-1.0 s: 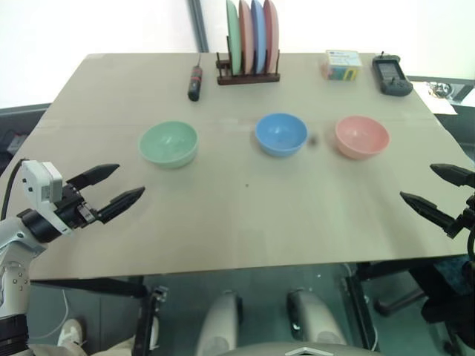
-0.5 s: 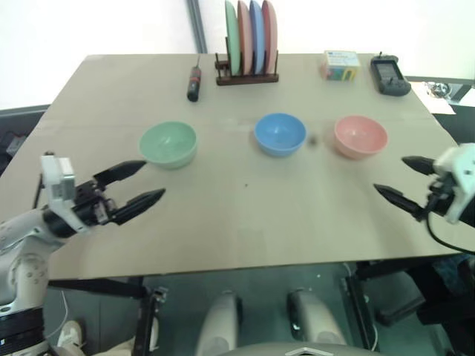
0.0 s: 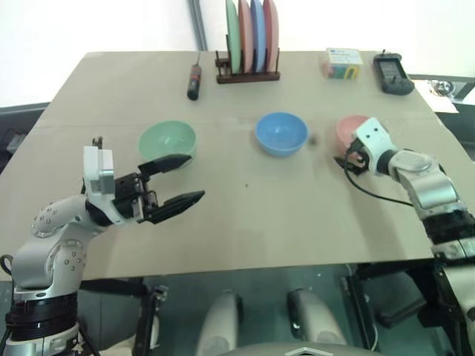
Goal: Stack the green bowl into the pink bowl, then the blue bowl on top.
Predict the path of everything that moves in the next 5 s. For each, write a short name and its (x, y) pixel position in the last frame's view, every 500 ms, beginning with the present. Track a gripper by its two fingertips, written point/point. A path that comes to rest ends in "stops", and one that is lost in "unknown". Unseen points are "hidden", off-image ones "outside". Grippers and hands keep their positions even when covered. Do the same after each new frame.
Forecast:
pink bowl: (361, 137) (367, 132) (279, 185) (269, 182) stops
green bowl: (168, 144) (168, 144) (168, 144) (168, 144) (168, 144) (160, 135) (218, 127) (257, 141) (265, 169) (266, 178) (266, 178)
left gripper: (191, 156)/(205, 191) (187, 162)/(203, 197) (180, 162)/(200, 191) (152, 154)/(183, 177) (158, 142)/(187, 165) (154, 132)/(166, 150) (223, 154)/(231, 158) (242, 152)/(250, 167) (223, 144)/(235, 174) (183, 154)/(200, 190) (160, 168)/(178, 206)
right gripper: (352, 142)/(333, 158) (352, 145)/(342, 151) (281, 200)/(269, 211) (273, 163)/(262, 201) (287, 139)/(270, 179) (286, 133)/(267, 171) (318, 121)/(294, 158) (362, 141)/(338, 180) (345, 132)/(326, 165) (311, 125)/(302, 158) (292, 131)/(288, 157)

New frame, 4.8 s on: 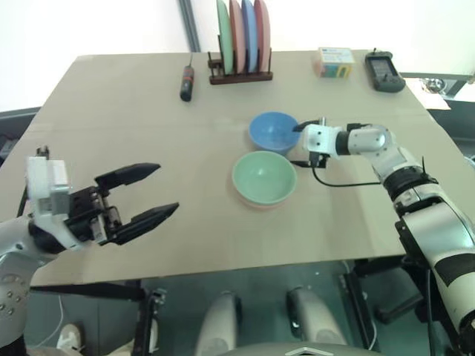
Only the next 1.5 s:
blue bowl: (275, 133) (285, 120) (280, 119) (273, 164)
left gripper: (160, 165)/(179, 204) (159, 171)/(176, 210) (156, 171)/(176, 202) (177, 169)/(196, 196)
right gripper: (292, 129)/(289, 162) (291, 134)/(288, 149) (289, 143)/(284, 153) (301, 144)/(292, 176)

